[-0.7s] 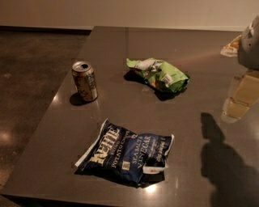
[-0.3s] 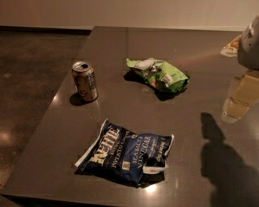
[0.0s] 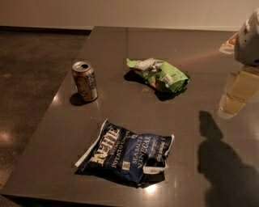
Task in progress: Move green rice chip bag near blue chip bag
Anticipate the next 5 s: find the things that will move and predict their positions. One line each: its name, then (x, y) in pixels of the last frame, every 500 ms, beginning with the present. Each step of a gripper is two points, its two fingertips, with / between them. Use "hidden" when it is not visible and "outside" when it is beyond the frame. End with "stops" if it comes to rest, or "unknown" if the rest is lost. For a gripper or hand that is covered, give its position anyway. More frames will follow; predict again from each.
green rice chip bag: (159, 75) (159, 75) (159, 75) (159, 75) (159, 75) (159, 75) (159, 75) (159, 75) (159, 74) (162, 75) (164, 78)
robot gripper: (225, 116)/(221, 50) (204, 105)/(209, 49) (185, 97)/(198, 49) (171, 92)/(187, 51) (163, 93)/(178, 55) (160, 95)/(174, 59) (158, 94)/(170, 63) (158, 91)/(167, 68) (161, 85)/(166, 72) (166, 85)/(171, 70) (172, 89)/(176, 72)

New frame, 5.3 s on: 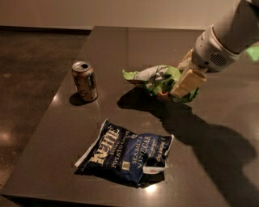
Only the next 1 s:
green rice chip bag: (163, 83) (162, 92) (158, 102)
robot gripper: (173, 95)/(176, 74) (175, 104)/(177, 80) (174, 116)/(175, 88)

